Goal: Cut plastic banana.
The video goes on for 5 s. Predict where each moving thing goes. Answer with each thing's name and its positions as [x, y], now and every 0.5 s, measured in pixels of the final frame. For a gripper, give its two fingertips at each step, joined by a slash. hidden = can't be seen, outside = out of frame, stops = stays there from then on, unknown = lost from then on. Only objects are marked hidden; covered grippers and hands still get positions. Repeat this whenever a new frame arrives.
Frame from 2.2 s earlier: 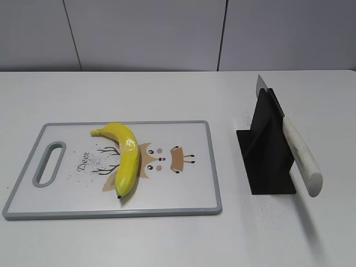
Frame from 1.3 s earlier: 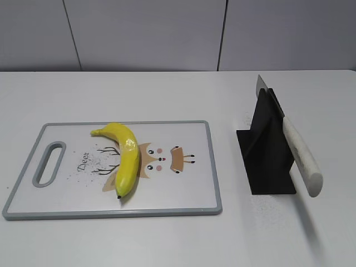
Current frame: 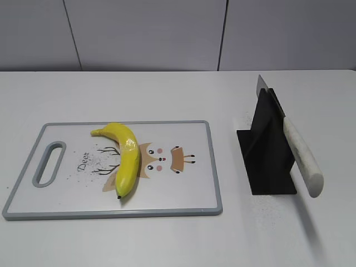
white-handled knife: [289, 133] [289, 133] [289, 133] [289, 133] [289, 133] [301, 121] [310, 85] [308, 35] [243, 22] [203, 36] [174, 47]
robot's left gripper: outside outside outside outside outside outside outside outside outside outside [64, 50]/[62, 83]
robot's right gripper: outside [321, 120]/outside [297, 153]/[336, 146] [286, 169]/[315, 163] [293, 180]/[308, 178] [299, 160]/[311, 159] [323, 120]/[336, 120] [328, 65]/[341, 63] [278, 48]/[284, 42] [216, 69]/[216, 62] [195, 75]/[194, 68]

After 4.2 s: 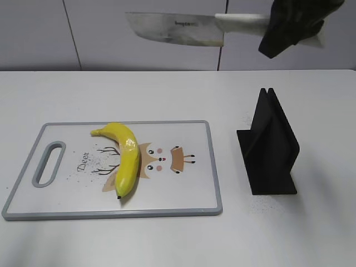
white-handled knife: [224, 29] [194, 40] [164, 51] [135, 62] [143, 106] [151, 142] [148, 114] [144, 92] [161, 66] [192, 46] [252, 65]
robot's left gripper: outside [30, 25]/[30, 65] [70, 64]/[67, 91] [74, 77]/[74, 79] [97, 122]/[97, 123] [105, 154]/[105, 155] [90, 113]/[90, 114] [86, 97]/[86, 113] [55, 56]/[70, 84] outside/[6, 68] outside
robot's right gripper: [262, 51]/[267, 43] [202, 73]/[201, 65] [193, 74]/[192, 67] [190, 70]/[189, 63] [196, 124]/[195, 117] [198, 155]/[197, 149] [194, 111]/[194, 104] [196, 100]/[195, 93] [204, 87]/[205, 81] [210, 56]/[217, 54] [257, 95]/[266, 94]

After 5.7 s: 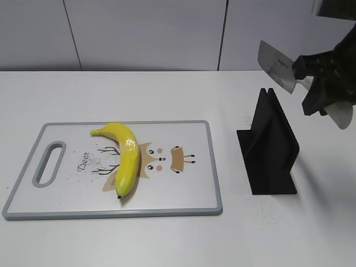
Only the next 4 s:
white-handled knife: [305, 83] [303, 85] [302, 107] [299, 128] [293, 141] stops
robot's right gripper: [307, 108]/[318, 109] [306, 110]/[317, 111] [306, 145]/[316, 146] [299, 152]/[318, 155] [303, 158]/[342, 158] outside outside outside outside

